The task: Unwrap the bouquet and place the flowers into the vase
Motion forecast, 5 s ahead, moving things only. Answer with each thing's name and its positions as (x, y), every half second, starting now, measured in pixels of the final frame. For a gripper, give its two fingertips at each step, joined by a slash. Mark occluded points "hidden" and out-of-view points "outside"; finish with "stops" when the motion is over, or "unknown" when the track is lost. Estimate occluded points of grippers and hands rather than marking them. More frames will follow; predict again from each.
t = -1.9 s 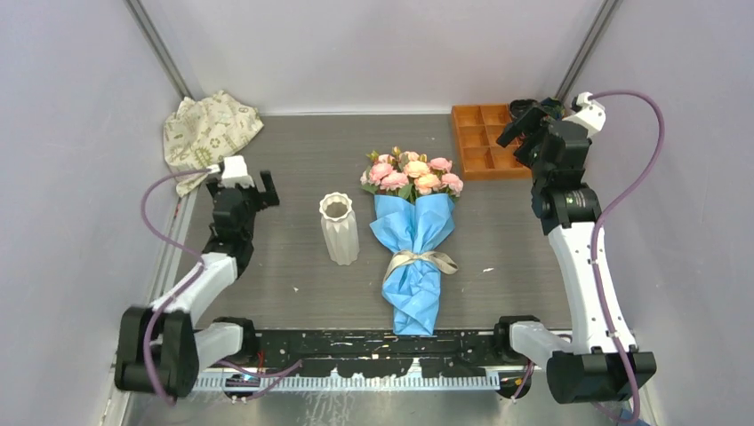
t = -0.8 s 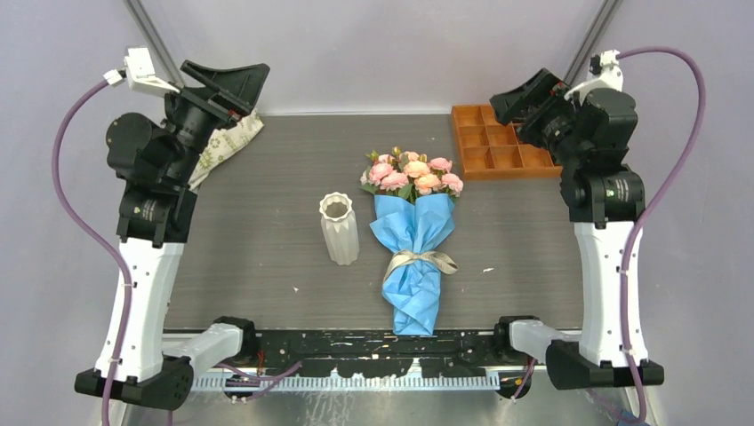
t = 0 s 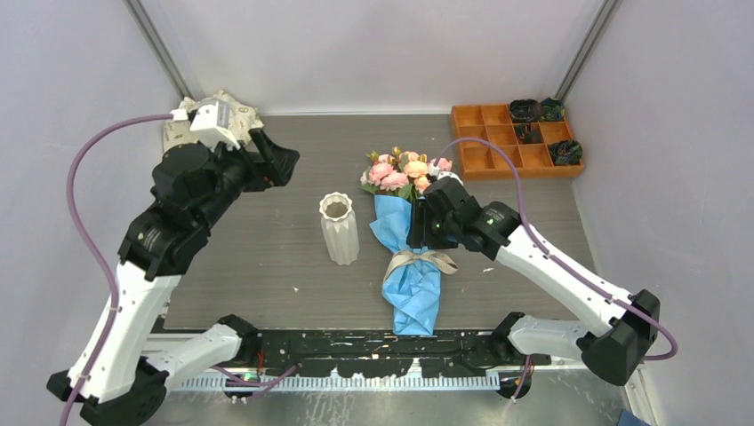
beige ribbon: (421, 261) (421, 261) (421, 261) (421, 261) (421, 261) (418, 260) (401, 251) (410, 249) (421, 246) (428, 245) (429, 245)
robot's left gripper: (263, 155)/(296, 152) (261, 174)/(294, 172) (258, 176)/(291, 174) (255, 177)/(288, 175) (254, 179)/(286, 177) (255, 181)/(287, 179) (255, 186)/(285, 188) (287, 189)/(311, 199) (364, 203)/(389, 222) (387, 242)/(403, 257) (412, 256)/(427, 271)
robot's right gripper: (409, 240)/(429, 240) (389, 263)/(410, 260) (387, 252)/(401, 250) (389, 252)/(407, 249) (390, 259)/(413, 256) (398, 255)/(399, 255) (404, 237)/(404, 237) (420, 230)/(420, 230) (427, 228)/(427, 228) (443, 227)/(443, 227) (429, 227)/(429, 227)

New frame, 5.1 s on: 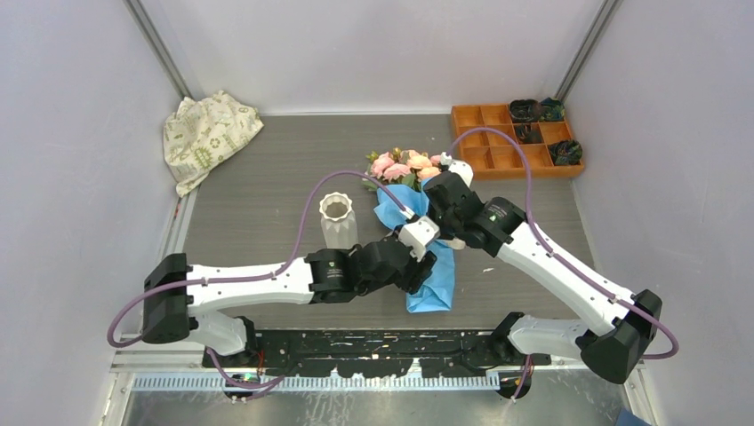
pink flower bouquet in blue paper: (417, 221) (417, 228) (417, 228) (424, 227) (439, 226) (442, 226) (442, 226) (440, 226) (431, 217) (422, 217) (418, 233)
beige ribbon: (429, 245) (415, 245) (418, 235) (440, 234) (472, 247) (469, 259) (463, 266) (463, 263) (451, 245) (438, 239) (431, 260)
robot's left gripper: (415, 255)/(430, 271) (424, 262)/(439, 275) (408, 270)/(423, 283) (398, 263)/(414, 275) (376, 238)/(398, 252) (354, 227)/(379, 240) (349, 225)/(374, 237) (341, 226)/(367, 239) stops
robot's right gripper: (427, 226)/(427, 226) (430, 223)/(430, 223) (440, 179)/(440, 179) (495, 157)/(495, 157) (557, 171)/(575, 182) (443, 236)/(464, 240) (430, 248)/(452, 251) (449, 240)/(457, 242) (444, 218)/(444, 218) (433, 210)/(434, 210) (420, 198)/(421, 198)

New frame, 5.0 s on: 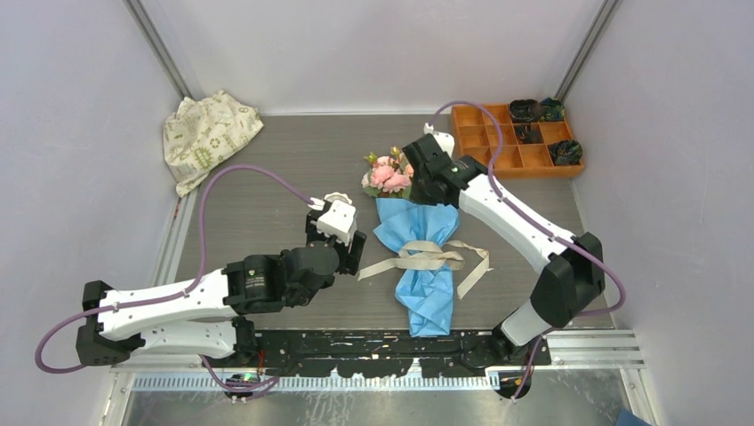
pink flower bouquet in blue paper: (418, 233) (418, 233) (418, 233) (418, 233) (418, 233) (417, 232) (408, 226) (399, 220) (394, 216) stops
beige ribbon: (431, 260) (431, 260) (431, 260) (431, 260) (431, 260) (430, 259) (423, 253) (417, 247) (412, 242) stops
robot's right gripper: (419, 197)/(421, 197) (416, 224)/(427, 225) (416, 247)/(434, 248) (426, 240)/(439, 241) (429, 239)/(431, 239) (429, 244)/(429, 244) (414, 200)/(414, 200) (400, 166)/(411, 167) (399, 231)/(412, 231) (389, 245)/(404, 244) (400, 234)/(403, 234)

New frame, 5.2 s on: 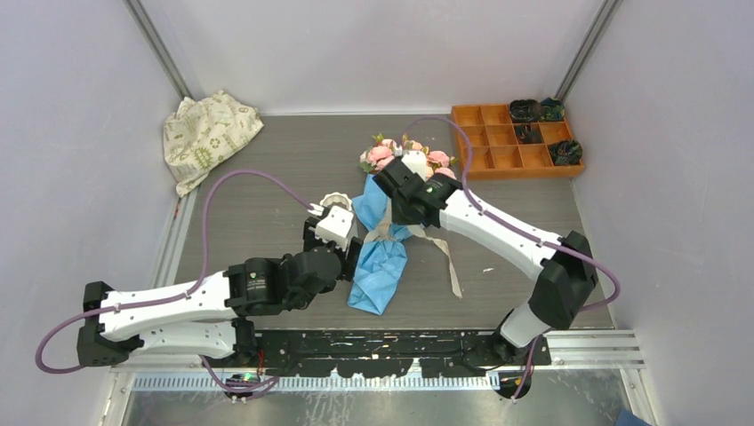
pink flower bouquet in blue paper: (395, 214) (395, 214) (395, 214) (395, 214) (395, 214) (395, 214) (396, 214) (426, 205) (443, 207) (452, 214) (452, 214)
beige ribbon: (409, 235) (396, 225) (394, 227) (395, 228) (395, 228) (396, 228) (397, 228) (408, 221) (416, 222) (422, 226) (425, 223)
robot's left gripper: (332, 235)/(357, 247) (328, 235)/(354, 246) (348, 245)/(371, 257) (355, 262)/(376, 273) (361, 270)/(381, 281) (361, 273)/(380, 284) (361, 273)/(380, 284) (369, 274)/(388, 284) (369, 276)/(387, 286) (372, 272)/(391, 283) (379, 267)/(398, 278)
robot's right gripper: (404, 216)/(406, 216) (403, 163)/(425, 166) (394, 226)/(406, 228) (391, 236)/(401, 238) (395, 231)/(404, 234) (394, 237)/(402, 239) (397, 240)/(397, 240) (413, 226)/(413, 226) (421, 226)/(437, 228) (429, 246)/(443, 247) (445, 245)/(455, 247)

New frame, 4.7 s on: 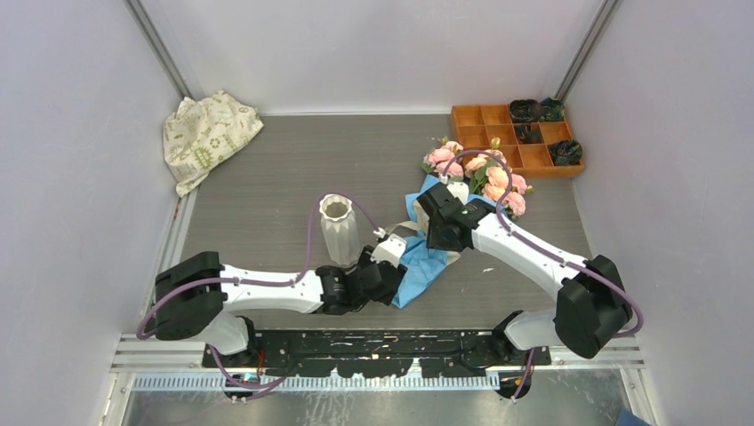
robot's left gripper: (374, 270)/(393, 281) (380, 266)/(399, 277) (379, 265)/(398, 276) (378, 264)/(397, 276) (376, 265)/(395, 276) (375, 264)/(394, 276) (372, 264)/(392, 276) (372, 257)/(392, 268) stops
robot's right gripper: (435, 245)/(447, 246) (448, 244)/(456, 246) (441, 243)/(449, 246) (443, 239)/(451, 243) (437, 238)/(447, 243) (422, 240)/(429, 244) (425, 243)/(425, 243) (456, 217)/(456, 217) (457, 223)/(466, 227) (422, 239)/(429, 243) (424, 243)/(431, 248)

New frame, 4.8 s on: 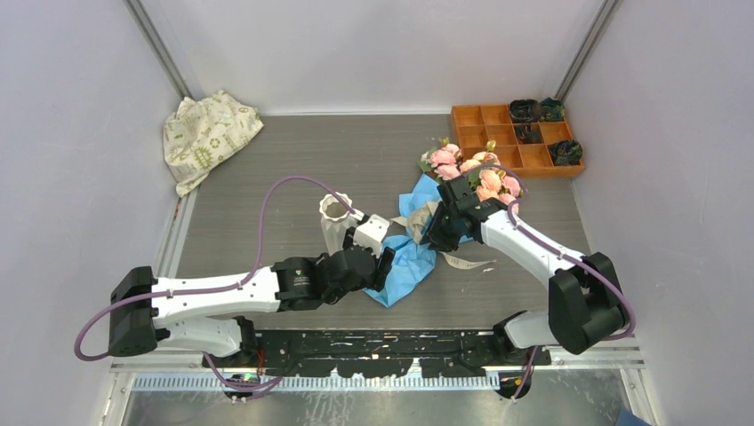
robot's left gripper: (369, 252)/(389, 264) (369, 252)/(389, 264) (368, 251)/(388, 263) (366, 252)/(387, 264) (367, 254)/(387, 266) (378, 257)/(398, 270) (381, 264)/(398, 273) (383, 265)/(398, 272) (386, 264)/(401, 272) stops
robot's right gripper: (422, 242)/(429, 247) (431, 240)/(439, 245) (426, 242)/(432, 246) (409, 244)/(418, 250) (420, 241)/(428, 245) (435, 236)/(443, 240) (424, 236)/(432, 241) (417, 243)/(425, 248) (421, 241)/(429, 246) (425, 240)/(425, 240) (435, 215)/(436, 215)

